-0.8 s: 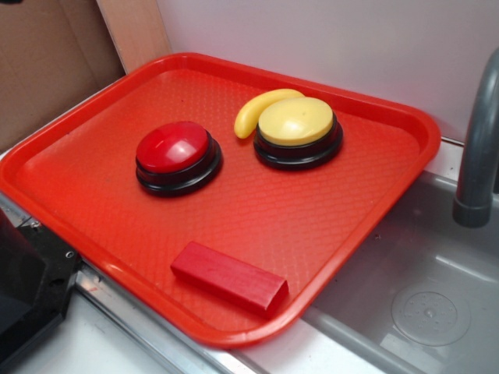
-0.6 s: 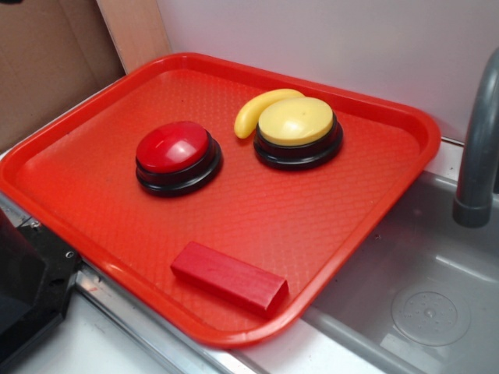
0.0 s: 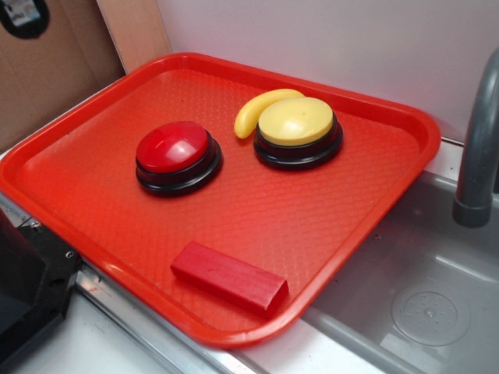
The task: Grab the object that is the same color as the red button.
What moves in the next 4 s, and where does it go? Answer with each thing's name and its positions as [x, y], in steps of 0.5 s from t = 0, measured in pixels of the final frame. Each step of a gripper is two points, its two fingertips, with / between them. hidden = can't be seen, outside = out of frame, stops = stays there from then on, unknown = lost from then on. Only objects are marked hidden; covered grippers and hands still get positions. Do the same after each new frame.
red rectangular block: [229, 279] [229, 279] [229, 279] [229, 279] [232, 275] [237, 268] [235, 254] [180, 179] [112, 70]
robot's right gripper: [46, 22]/[60, 46] [184, 81]/[159, 125] [276, 178]/[226, 230] [282, 252]/[228, 306] [290, 273]/[244, 329] [289, 271]/[260, 318] [275, 253]/[258, 297] [216, 184]/[217, 223] [148, 62]/[174, 81]

